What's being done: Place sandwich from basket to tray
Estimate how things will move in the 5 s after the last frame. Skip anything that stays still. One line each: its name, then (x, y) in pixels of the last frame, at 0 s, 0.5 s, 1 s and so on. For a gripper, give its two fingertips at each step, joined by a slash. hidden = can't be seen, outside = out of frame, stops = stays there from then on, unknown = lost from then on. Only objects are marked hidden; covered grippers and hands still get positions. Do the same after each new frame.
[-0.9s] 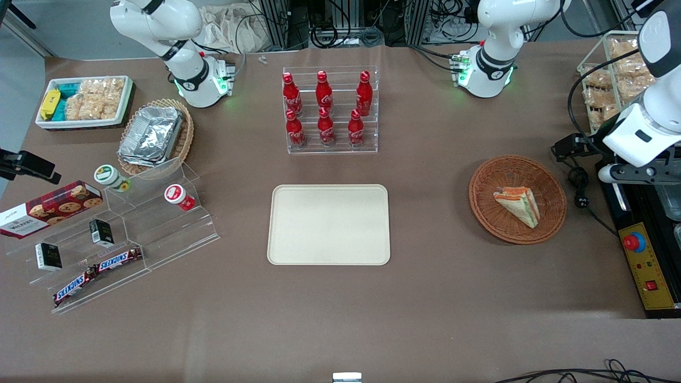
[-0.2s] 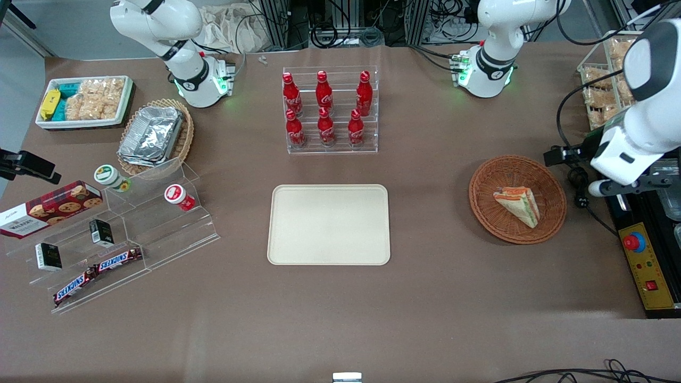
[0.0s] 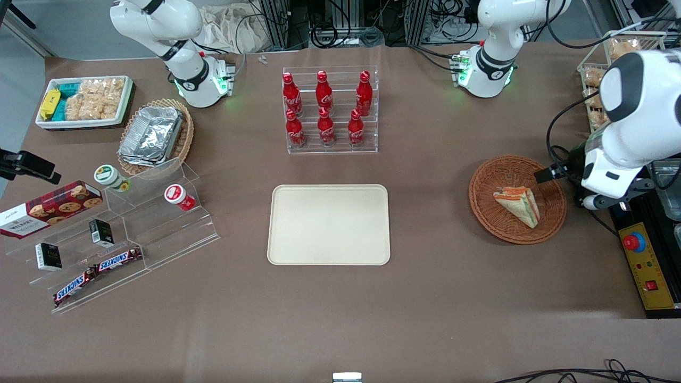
wrapped triangular sandwich: (518, 204) (518, 204) (518, 204) (518, 204) (518, 204) (521, 205) (513, 195) (445, 183) (389, 209) (375, 217) hidden
gripper: (539, 182)/(571, 170) (532, 199)/(550, 176) (531, 211)/(543, 186) (527, 216)/(537, 191) (521, 211)/(531, 186) (523, 206)/(527, 195) (530, 196)/(533, 191) (442, 168)/(448, 166) (380, 190)/(386, 189) (376, 207)/(381, 206) (365, 209)/(381, 207)

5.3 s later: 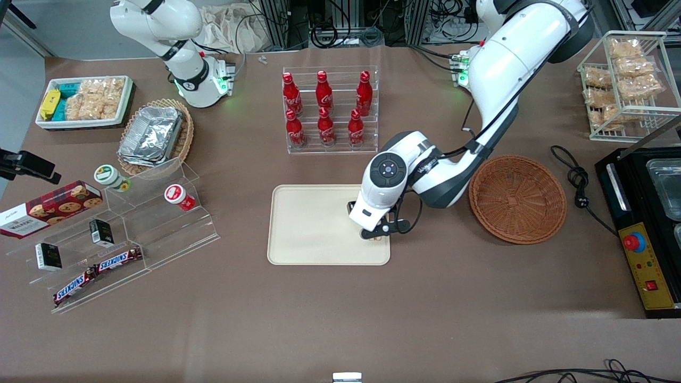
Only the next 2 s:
gripper: (359, 215)/(385, 209) (373, 218)/(404, 208) (423, 202)/(458, 191) (451, 199)/(486, 188) (488, 200)/(525, 192)

